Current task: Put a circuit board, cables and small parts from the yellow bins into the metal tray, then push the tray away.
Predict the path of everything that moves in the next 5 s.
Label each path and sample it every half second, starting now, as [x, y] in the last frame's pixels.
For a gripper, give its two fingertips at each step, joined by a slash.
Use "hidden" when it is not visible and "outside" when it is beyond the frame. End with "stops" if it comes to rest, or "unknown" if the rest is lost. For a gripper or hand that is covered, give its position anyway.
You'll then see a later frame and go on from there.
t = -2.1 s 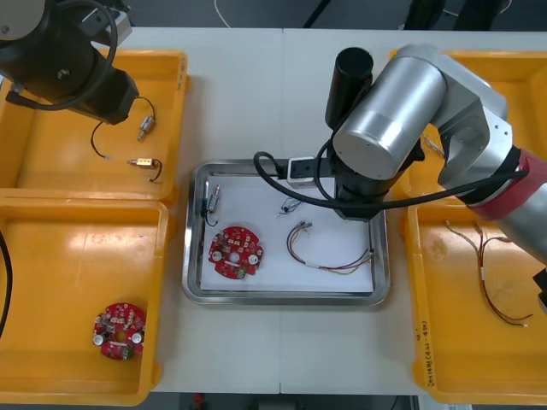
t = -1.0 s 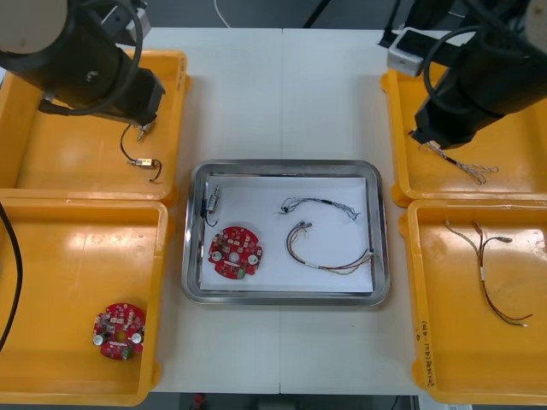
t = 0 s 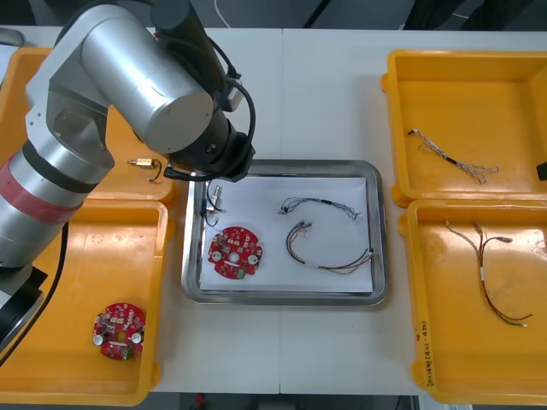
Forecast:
small silver solenoid with wire: [220, 175] [231, 186] [232, 196] [232, 203] stops
robot's left gripper: [231, 170]/[223, 168] [239, 185]/[232, 184] [239, 196]/[232, 195] [251, 200]/[228, 196] [251, 200]/[224, 196] [231, 171]/[201, 170] [190, 131]/[158, 135] [129, 140]/[97, 144] [65, 166]/[31, 163] [32, 197]/outside [22, 219]/outside
robot's right gripper: [539, 175]/outside outside outside outside outside outside outside [503, 234]/[534, 228] [438, 228]/[465, 214] [386, 246]/[405, 221] [333, 260]/[348, 232]

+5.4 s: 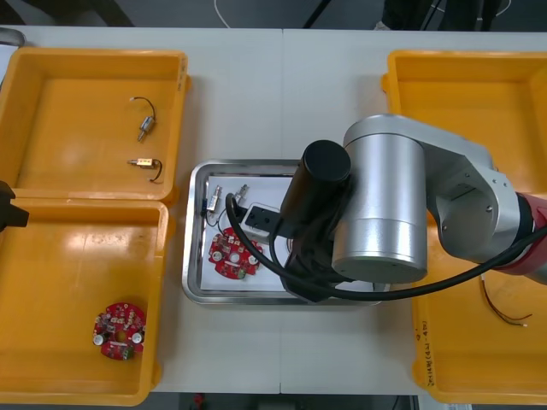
metal tray: [285, 231] [285, 231] [285, 231] [285, 231] [284, 226] [282, 219] [281, 205] [282, 182] [281, 158] [282, 135] [283, 116]
red circuit board: [235, 252] [235, 252] [235, 252] [235, 252] [236, 247] [235, 238] [235, 226] [235, 204] [234, 179] [238, 155] [239, 135]
small silver solenoid with wire: [212, 204] [212, 204] [212, 204] [212, 204] [212, 198] [212, 191] [211, 180] [211, 161] [211, 139] [216, 117] [218, 99]
small silver solenoid with wire: [232, 203] [232, 203] [232, 203] [232, 203] [234, 198] [234, 190] [233, 179] [232, 159] [232, 137] [237, 115] [238, 97]
thin black and white cable: hidden hidden [319, 206] [319, 206] [318, 200] [317, 194] [316, 181] [315, 161] [314, 139] [316, 119] hidden
multicoloured cable harness: [323, 253] [323, 253] [323, 253] [323, 253] [322, 247] [320, 240] [319, 226] [319, 202] [318, 178] [320, 156] [320, 135]
robot's right gripper: [296, 282]/[308, 253] [284, 298]/[290, 268] [284, 310]/[288, 280] [282, 311]/[285, 281] [282, 300]/[283, 291] [280, 291]/[281, 282] [281, 279]/[282, 270] [282, 247]/[282, 240] [279, 219]/[279, 213] [282, 196]/[282, 189] [282, 171]/[282, 165]

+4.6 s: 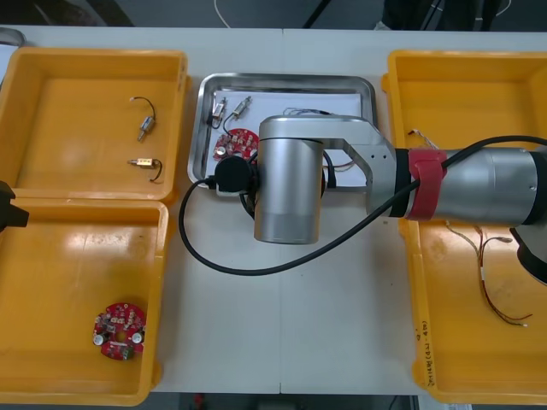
metal tray: [283, 131] [283, 112] [284, 94] [293, 84] stops
red circuit board: [238, 150] [239, 131] [240, 114] [250, 103] [249, 103] stops
small silver solenoid with wire: [217, 112] [218, 96] [219, 79] [229, 68] stops
small silver solenoid with wire: [238, 111] [238, 93] [239, 77] [248, 66] stops
thin black and white cable: [316, 114] hidden [315, 80] [323, 70] [322, 69] [319, 69] hidden hidden hidden hidden [318, 70]
multicoloured cable harness: [320, 152] [320, 131] [321, 114] [330, 104] [328, 104] [325, 104] [324, 105] [324, 105] hidden hidden [324, 105]
robot's right gripper: [282, 189]/[282, 183] [283, 167]/[283, 161] [283, 148]/[284, 142] [292, 137]/[292, 131] [290, 137]/[291, 131] [288, 138]/[288, 132] [289, 148]/[290, 122] [291, 158]/[294, 131] [303, 170]/[314, 142] [308, 165]/[331, 144] [357, 168]/[387, 157]

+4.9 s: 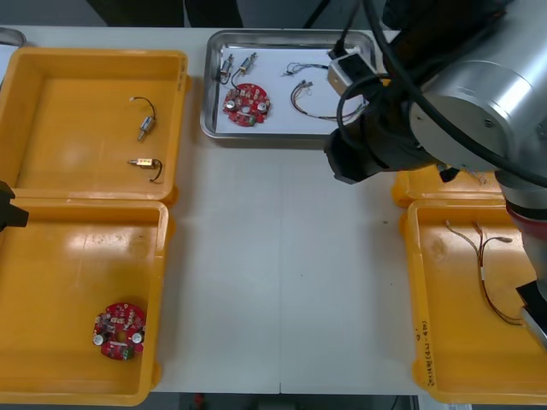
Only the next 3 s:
robot's right gripper: [337, 165]/[366, 152] [442, 182]/[474, 181] [503, 199]/[537, 204] [517, 225]/outside [523, 232]/outside stops

